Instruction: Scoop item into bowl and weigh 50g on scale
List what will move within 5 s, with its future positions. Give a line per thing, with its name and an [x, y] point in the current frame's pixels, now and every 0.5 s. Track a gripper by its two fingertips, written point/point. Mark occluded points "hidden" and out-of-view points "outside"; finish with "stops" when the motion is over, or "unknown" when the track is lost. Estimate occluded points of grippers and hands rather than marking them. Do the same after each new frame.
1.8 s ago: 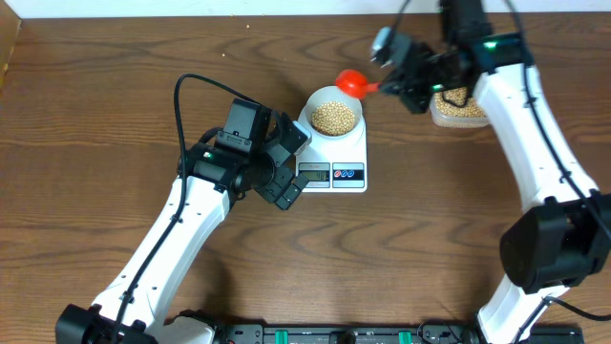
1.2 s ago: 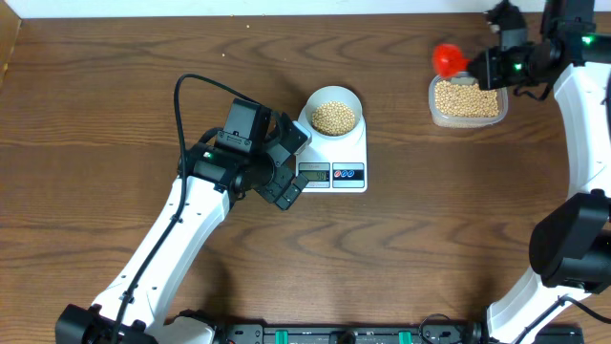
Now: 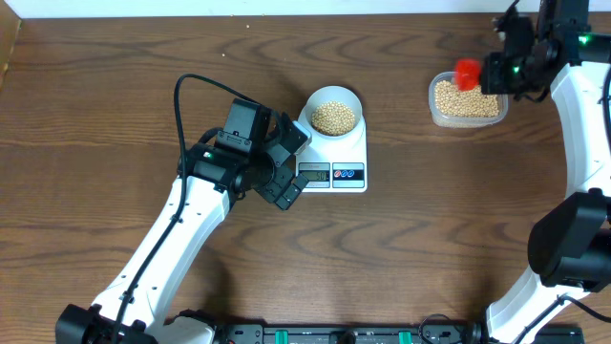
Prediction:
red plastic scoop: [476, 75] [436, 147] [438, 182] [471, 191] [485, 187] [486, 174] [485, 144] [472, 144] [464, 146] stops
robot's right gripper: [475, 83]/[475, 83] [444, 151]/[444, 151] [452, 178]/[465, 182] [465, 188]/[509, 203] [477, 173]/[528, 175] [472, 159]/[523, 159] [450, 114]/[499, 112] [415, 115]/[460, 106] [427, 100]/[476, 91] [426, 103]/[475, 93] [428, 96]/[478, 85]

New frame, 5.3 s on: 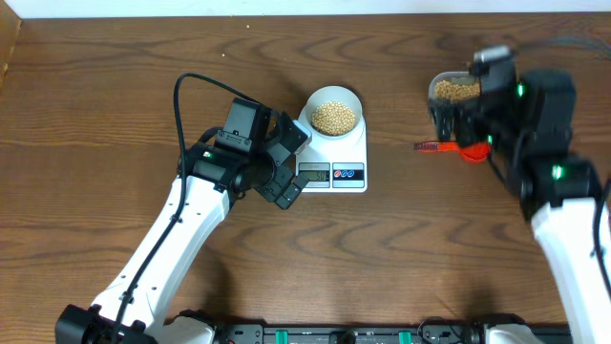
robot's left gripper: [267, 154]/[302, 185] [267, 154]/[302, 185] [267, 154]/[302, 185] [267, 154]/[302, 185] [267, 154]/[302, 185] [267, 154]/[302, 185] [267, 154]/[302, 185] [266, 164]/[296, 191] [199, 135]/[252, 167] [150, 182]/[208, 188] [140, 189]/[196, 185]
robot's right gripper: [431, 106]/[483, 91] [438, 164]/[491, 148] [443, 191]/[498, 177] [447, 193]/[503, 183] stops

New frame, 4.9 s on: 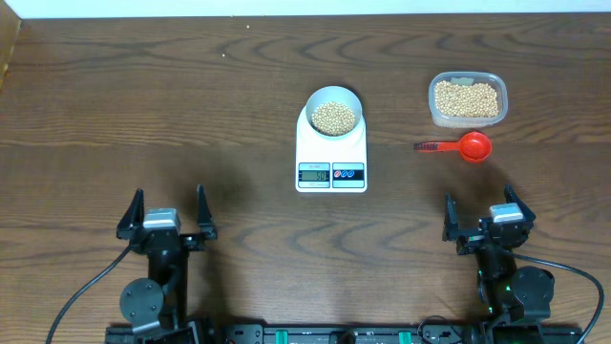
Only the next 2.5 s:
robot's left gripper: [142, 191]/[198, 187] [143, 191]/[196, 185] [152, 200]/[201, 192] [155, 201]/[203, 194] [154, 198]/[204, 192] [159, 197]/[209, 192]

